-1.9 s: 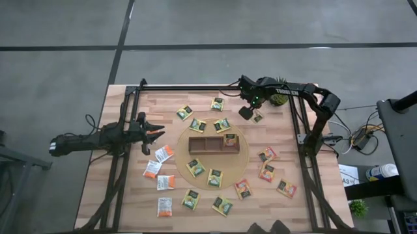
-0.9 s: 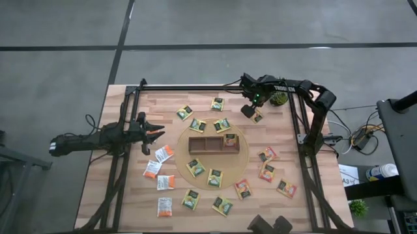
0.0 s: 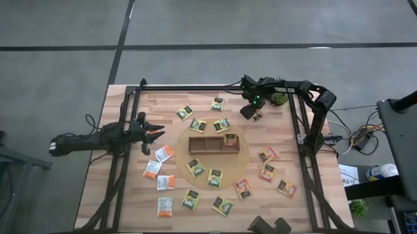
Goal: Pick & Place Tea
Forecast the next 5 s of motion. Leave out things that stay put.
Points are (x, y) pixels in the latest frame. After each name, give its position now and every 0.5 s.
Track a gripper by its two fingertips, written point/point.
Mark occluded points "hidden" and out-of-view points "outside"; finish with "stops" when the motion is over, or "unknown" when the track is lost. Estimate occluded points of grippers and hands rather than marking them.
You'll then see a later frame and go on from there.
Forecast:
red and yellow tea packet: (256, 115) (255, 112) (245, 109) (234, 105) (224, 101) (215, 100) stops
robot's left gripper: (166, 129)/(166, 134) (166, 129)/(166, 134) (166, 129)/(166, 134) (166, 129)/(166, 134) (165, 128)/(166, 132) (157, 119)/(156, 121) (165, 110)/(165, 112) (181, 105)/(183, 110) (198, 103)/(201, 112) (206, 100)/(211, 108) (209, 97)/(214, 104)
robot's right gripper: (250, 113)/(253, 110) (250, 110)/(250, 109) (241, 90)/(241, 90) (234, 87)/(234, 87) (222, 97)/(222, 97) (213, 94)/(214, 94) stops

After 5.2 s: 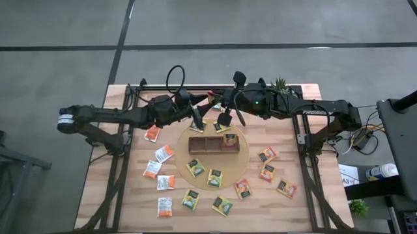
red and yellow tea packet: (213, 98) (213, 98) (212, 96) (211, 96) (211, 96) (211, 98) (211, 101) (211, 106) (213, 114) (213, 117) (213, 119)
robot's left gripper: (209, 96)/(214, 103) (210, 97)/(214, 103) (211, 98)/(215, 104) (211, 98)/(214, 103) (213, 101)/(213, 101) (212, 103)/(212, 103) (207, 108)/(207, 108) (209, 113)/(209, 113) (208, 121)/(208, 121) (208, 125)/(208, 125) (208, 126)/(208, 126)
robot's right gripper: (211, 93)/(212, 92) (211, 92)/(212, 92) (211, 91)/(212, 90) (211, 90)/(211, 89) (211, 90)/(211, 89) (217, 91)/(220, 83) (229, 107)/(230, 95) (221, 115)/(221, 102) (217, 121)/(216, 109) (211, 119)/(209, 108) (212, 120)/(211, 110)

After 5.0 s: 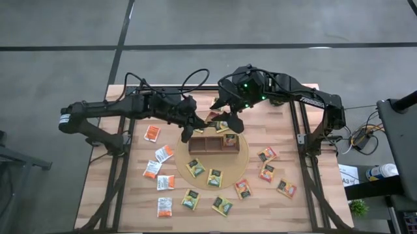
red and yellow tea packet: (213, 119) (214, 118) (214, 118) (221, 110) (238, 90) (233, 76) (228, 67) (226, 65) (221, 70) (220, 72) (224, 72)
robot's left gripper: (208, 126)/(208, 126) (209, 125)/(209, 125) (209, 126)/(209, 126) (210, 122)/(210, 122) (217, 104)/(217, 110) (217, 88)/(220, 96) (214, 77)/(218, 85) (211, 69)/(214, 77) (215, 73)/(218, 82) (217, 76)/(219, 85) (218, 79)/(219, 88)
robot's right gripper: (212, 120)/(211, 110) (214, 120)/(213, 113) (214, 118)/(214, 117) (219, 111)/(219, 111) (240, 87)/(240, 86) (239, 73)/(239, 73) (236, 61)/(236, 61) (230, 64)/(230, 64) (226, 68)/(226, 67) (228, 67)/(228, 66) (229, 69)/(229, 69)

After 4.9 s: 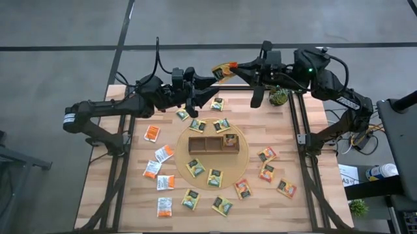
red and yellow tea packet: (225, 72) (222, 75) (219, 77) (220, 78) (222, 81) (224, 91) (230, 108) (230, 119) (230, 130) (230, 139) (229, 138)
robot's left gripper: (218, 79)/(219, 88) (218, 78)/(218, 88) (218, 80)/(219, 87) (218, 84)/(218, 84) (220, 88)/(220, 88) (219, 97)/(219, 97) (223, 112)/(223, 112) (227, 127)/(227, 127) (226, 136)/(226, 136) (223, 138)/(223, 138) (221, 134)/(221, 134)
robot's right gripper: (231, 68)/(231, 68) (227, 72)/(227, 72) (226, 74)/(226, 74) (226, 74)/(226, 74) (236, 69)/(237, 62) (270, 75)/(272, 65) (268, 80)/(270, 72) (261, 88)/(263, 80) (261, 89)/(263, 81) (260, 90)/(262, 82) (258, 93)/(260, 85)

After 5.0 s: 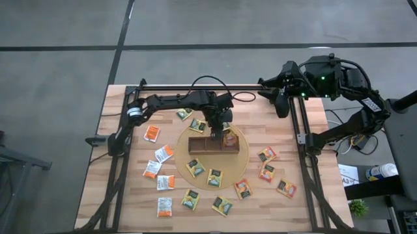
robot's left gripper: (221, 134)/(221, 134) (222, 134)/(222, 134) (219, 137)/(219, 137) (222, 136)/(222, 136) (222, 135)/(223, 137) (222, 133)/(223, 136) (228, 137)/(228, 137) (230, 123)/(230, 123) (219, 114)/(219, 114) (213, 111)/(213, 111) (213, 111)/(213, 111)
robot's right gripper: (258, 93)/(260, 85) (258, 92)/(261, 84) (258, 92)/(261, 84) (258, 92)/(261, 84) (258, 92)/(261, 84) (258, 94)/(261, 86) (268, 116)/(272, 109) (273, 141)/(274, 133) (270, 152)/(270, 142) (270, 156)/(267, 146) (267, 163)/(262, 153)

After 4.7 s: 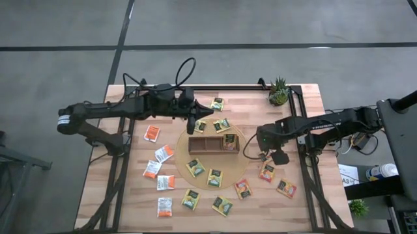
red and yellow tea packet: (267, 155) hidden hidden hidden hidden hidden hidden hidden hidden hidden (237, 147)
robot's right gripper: (270, 156)/(266, 146) (265, 163)/(260, 153) (267, 163)/(263, 154) (267, 161)/(263, 152) (263, 160)/(267, 152) (265, 161)/(264, 151) (263, 161)/(259, 152) (265, 161)/(260, 152) (266, 161)/(262, 154) (261, 157)/(261, 157) (241, 149)/(241, 149)

